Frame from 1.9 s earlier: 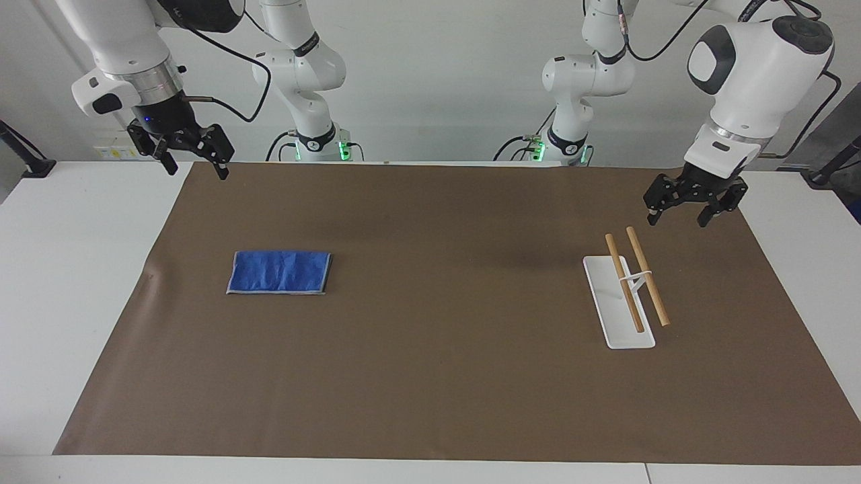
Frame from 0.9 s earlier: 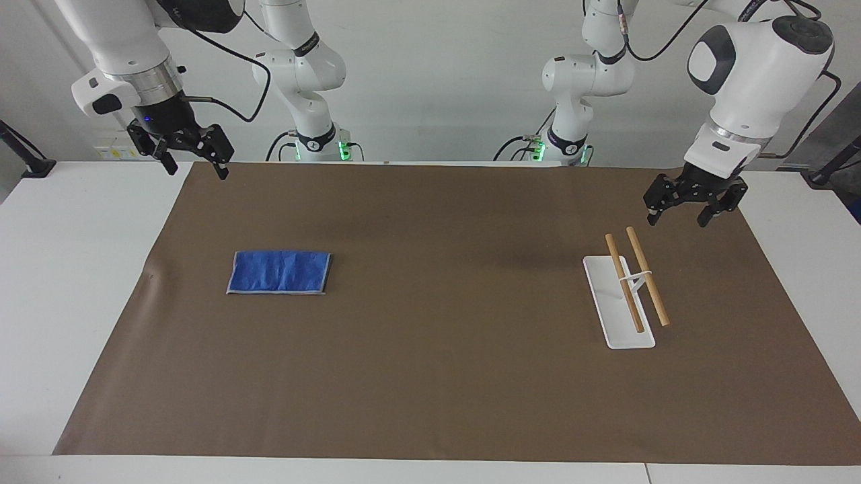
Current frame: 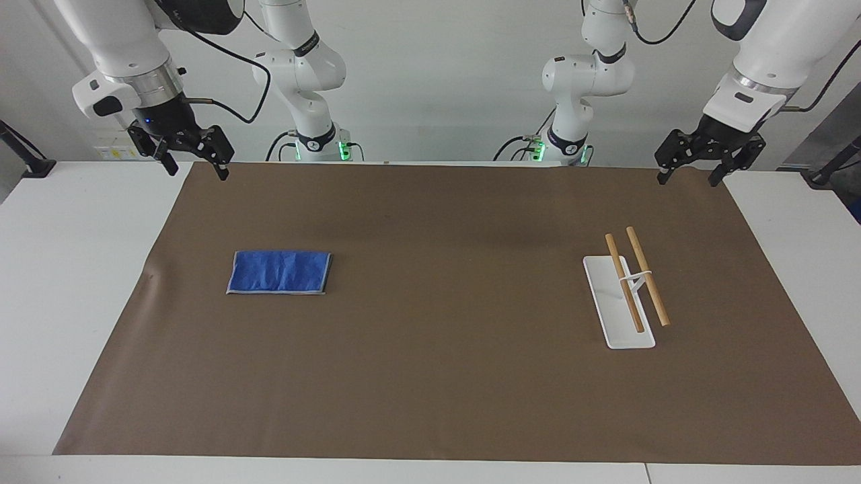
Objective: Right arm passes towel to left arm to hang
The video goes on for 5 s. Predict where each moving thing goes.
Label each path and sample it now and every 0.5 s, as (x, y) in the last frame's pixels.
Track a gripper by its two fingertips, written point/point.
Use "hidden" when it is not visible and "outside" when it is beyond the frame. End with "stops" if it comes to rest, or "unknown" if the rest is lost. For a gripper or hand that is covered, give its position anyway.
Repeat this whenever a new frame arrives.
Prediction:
blue towel: (278, 272) (278, 272) (278, 272) (278, 272) (280, 272) (282, 271) (284, 266) (317, 257) (386, 247) (444, 240) (483, 234)
robot's left gripper: (676, 175)/(722, 174) (686, 175)/(731, 174) (682, 176)/(727, 175) (692, 187)/(736, 184) (691, 182)/(737, 180) (692, 183)/(738, 181) (697, 183)/(743, 180) (695, 184)/(740, 181) (686, 191)/(722, 185) (669, 226)/(666, 210) (623, 240)/(604, 222)
robot's right gripper: (177, 173)/(224, 177) (184, 190)/(230, 194) (210, 240)/(252, 241) (236, 272)/(273, 272) (246, 276)/(280, 276) (263, 278)/(271, 278) (266, 263)/(267, 263) (303, 242)/(304, 242) (370, 234)/(371, 234) (431, 232)/(432, 232) (472, 227)/(472, 227)

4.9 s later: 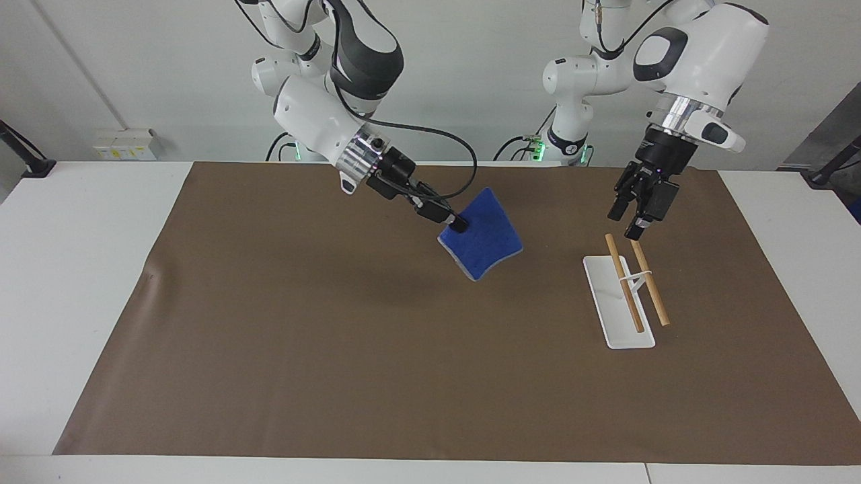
blue towel: (480, 235) (491, 232) (496, 231) (499, 233) (505, 238) (578, 286) (554, 277) (552, 276) (652, 288) (652, 276) (646, 275)
robot's left gripper: (635, 237)/(618, 219) (570, 253)/(556, 233) (544, 257)/(533, 237) (545, 259)/(539, 250) (549, 258)/(549, 257) (576, 270)/(575, 270) (607, 285)/(606, 285) (677, 293)/(677, 293) (707, 270)/(707, 269) (707, 256)/(706, 255) (699, 266)/(699, 265)
robot's right gripper: (463, 227)/(463, 228) (474, 227)/(474, 228) (480, 226)/(480, 226) (479, 226)/(479, 227) (478, 227)/(478, 228) (452, 238)/(454, 247) (344, 274)/(371, 278) (272, 261)/(313, 267) (229, 205)/(275, 211) (223, 188)/(268, 194) (185, 179)/(229, 185)

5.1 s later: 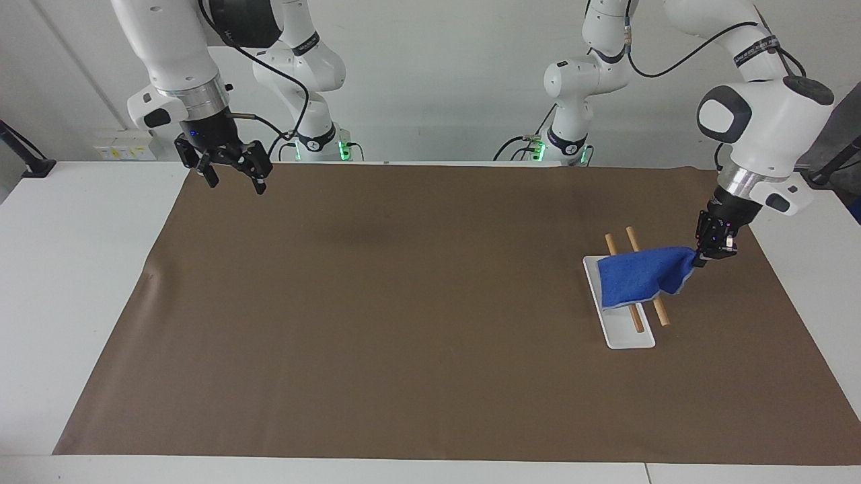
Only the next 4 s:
blue towel: (644, 276) (638, 277) (627, 281) stops
robot's left gripper: (697, 266)/(697, 266) (695, 271)/(692, 262) (737, 269)/(725, 240) (728, 226)/(724, 197) (688, 185)/(718, 166) (709, 181)/(754, 172) (700, 190)/(745, 182) (686, 192)/(731, 185) (669, 191)/(715, 188)

